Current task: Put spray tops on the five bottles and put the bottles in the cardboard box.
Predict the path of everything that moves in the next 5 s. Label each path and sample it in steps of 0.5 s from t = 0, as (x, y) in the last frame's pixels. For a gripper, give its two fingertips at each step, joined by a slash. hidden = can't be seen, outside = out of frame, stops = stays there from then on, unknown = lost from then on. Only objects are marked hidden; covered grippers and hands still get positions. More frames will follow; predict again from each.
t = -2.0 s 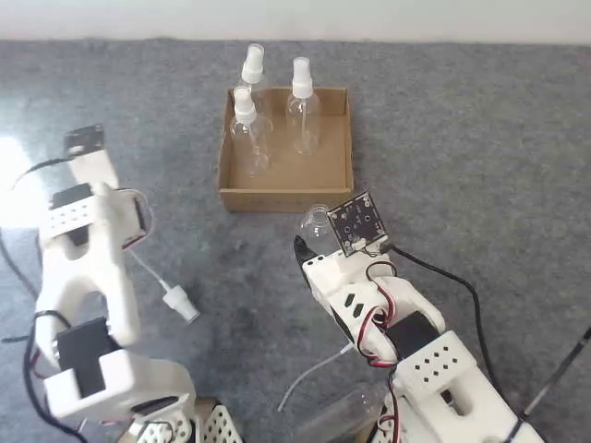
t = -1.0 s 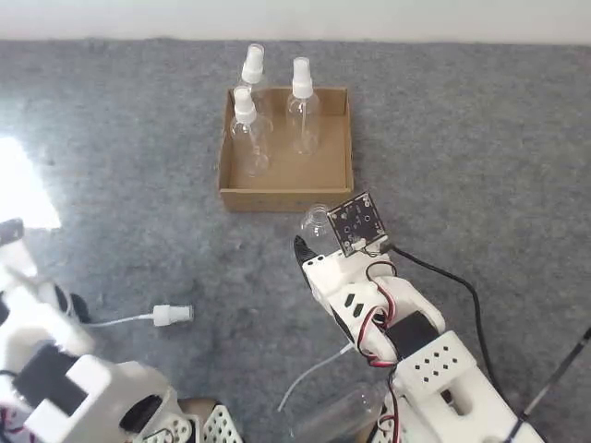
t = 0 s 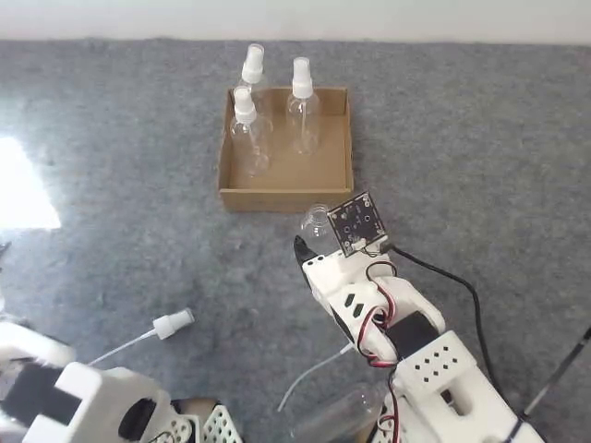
white spray top with tube: (143, 339) (143, 339) (143, 339) (143, 339) (143, 339) (143, 339) (143, 339) (150, 336) (152, 336) (154, 335) (150, 328)
left gripper: (54, 360)/(61, 353) (28, 355)/(35, 348) (37, 325)/(46, 323) (86, 316)/(103, 326) (136, 306)/(160, 330) (149, 315)/(175, 341) (159, 316)/(181, 341) (153, 294)/(172, 312) (161, 305)/(187, 335) (167, 313)/(191, 344) (164, 310)/(179, 327)

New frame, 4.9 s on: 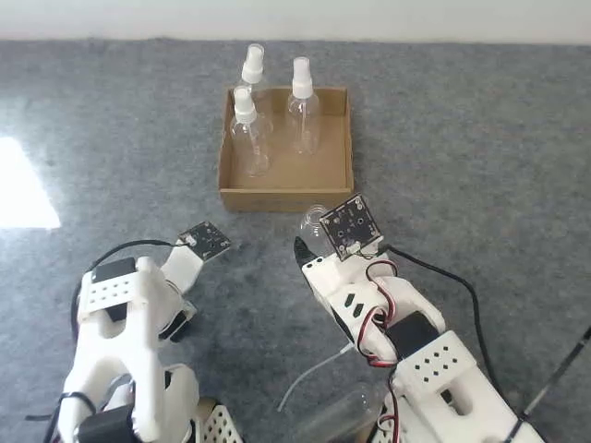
white spray top with tube: (153, 334) (138, 304) (123, 274) hidden hidden (140, 220) (170, 197) (208, 168) (236, 150) (250, 150) (263, 153)
clear plastic bottle: (320, 246) (320, 246) (320, 246) (320, 246) (317, 248) (315, 249) (312, 251) (309, 253) (305, 255) (300, 259) (297, 261)
left gripper: (167, 317)/(182, 333) (152, 285)/(169, 303) (138, 254)/(156, 272) (120, 255)/(140, 271) (112, 242)/(137, 249) (128, 203)/(154, 205) (158, 167)/(187, 168) (190, 134)/(223, 135) (214, 114)/(249, 115) (226, 114)/(260, 115) (239, 118)/(271, 119)
right gripper: (296, 237)/(338, 220) (296, 237)/(338, 220) (296, 237)/(338, 220) (296, 237)/(338, 220) (294, 239)/(335, 220) (292, 240)/(333, 221) (289, 242)/(329, 222) (286, 243)/(326, 224) (281, 246)/(321, 225) (276, 250)/(316, 228) (273, 254)/(312, 229)

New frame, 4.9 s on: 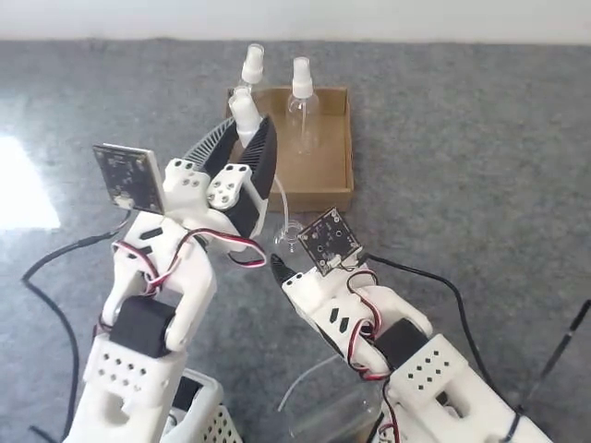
white spray top with tube: (261, 150) (272, 165) (283, 179) (293, 192) (298, 198) (311, 200) (319, 201) (321, 200) (332, 195) (340, 191) (345, 183)
clear plastic bottle: (296, 261) (299, 259) (301, 256) (305, 251) (310, 245) (317, 241) (323, 238) (323, 237) (333, 231) (339, 226) (343, 217)
left gripper: (236, 114)/(269, 115) (251, 130)/(282, 132) (266, 146)/(296, 149) (280, 163)/(309, 167) (286, 172)/(316, 177) (295, 176)/(328, 187) (300, 182)/(340, 200) (298, 188)/(347, 211) (297, 190)/(339, 210) (252, 171)/(271, 177) (173, 145)/(182, 143)
right gripper: (272, 254)/(312, 230) (276, 255)/(312, 224) (279, 256)/(313, 218) (286, 253)/(319, 211) (293, 249)/(325, 205) (300, 240)/(334, 200) (304, 234)/(341, 197) (305, 232)/(342, 197) (314, 226)/(354, 194) (318, 214)/(362, 192) (320, 200)/(366, 183)

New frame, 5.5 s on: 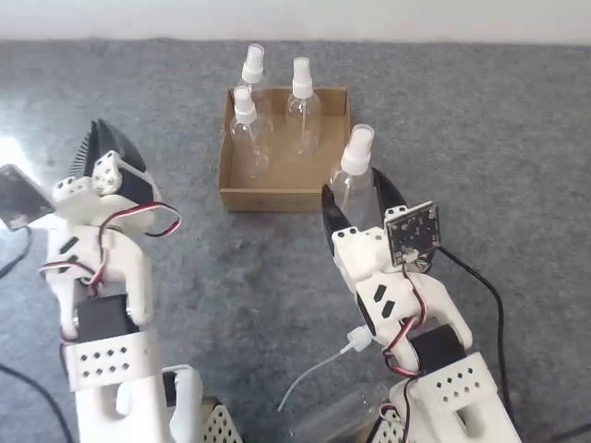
white spray top with tube: (352, 169) (364, 145) (364, 116) (325, 89) (309, 101) (307, 112) (297, 119) (291, 131) (289, 137) (286, 137) (282, 138)
clear plastic bottle: (349, 203) (351, 172) (349, 140) (321, 120) (309, 130) (307, 141) (299, 148) (293, 158) (291, 162) (289, 163) (285, 164)
right gripper: (325, 184)/(372, 167) (327, 155)/(382, 139) (325, 127)/(383, 113) (295, 105)/(345, 87) (286, 120)/(329, 106) (286, 132)/(327, 119) (277, 136)/(317, 121) (272, 147)/(310, 130) (271, 152)/(307, 135) (267, 153)/(304, 135) (264, 154)/(301, 136)

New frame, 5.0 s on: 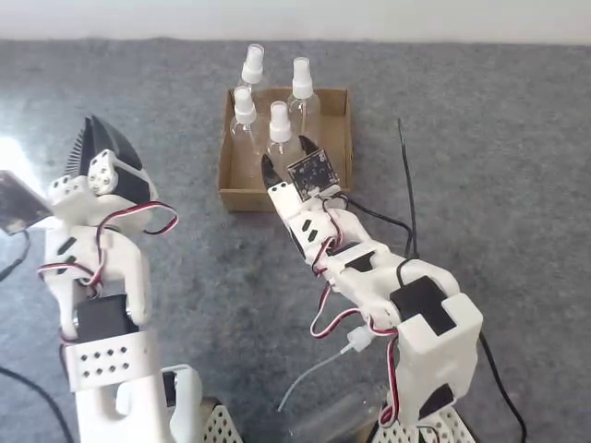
right gripper: (264, 154)/(301, 136) (267, 160)/(306, 139) (267, 160)/(308, 139) (269, 160)/(316, 137) (271, 160)/(326, 135) (277, 165)/(334, 139) (285, 175)/(344, 146) (295, 186)/(356, 155) (320, 234)/(376, 210) (345, 281)/(397, 266) (339, 324)/(385, 303)

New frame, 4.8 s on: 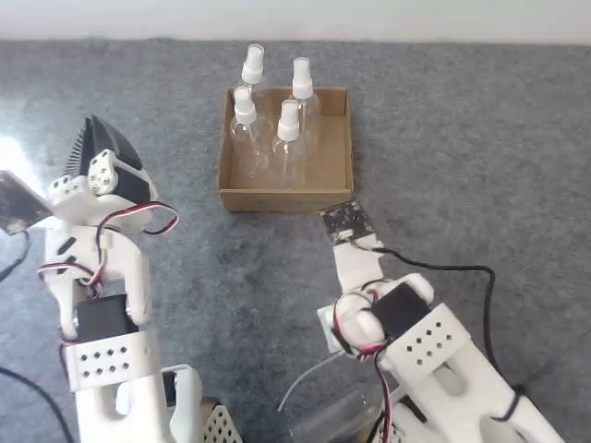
white spray top with tube: (338, 356) (338, 356) (338, 356) hidden hidden hidden hidden (338, 356) (338, 356) (331, 337) (331, 337)
clear plastic bottle: (338, 416) (338, 416) (338, 416) (338, 416) (338, 416) (338, 416) (337, 415) (335, 413) (325, 399) (305, 377) (305, 377)
left gripper: (86, 117)/(92, 114) (100, 116)/(108, 114) (175, 143)/(183, 141) (230, 200)/(237, 200) (266, 274)/(271, 278) (302, 349)/(306, 356) (328, 388)/(332, 397) (343, 403)/(346, 412) (352, 403)/(356, 413) (340, 352)/(346, 360) (326, 319)/(333, 327)
right gripper: (338, 325)/(384, 305) (341, 322)/(387, 301) (400, 294)/(443, 291) (444, 284)/(481, 293) (471, 288)/(500, 306) (498, 293)/(520, 318) (509, 294)/(527, 323) stops

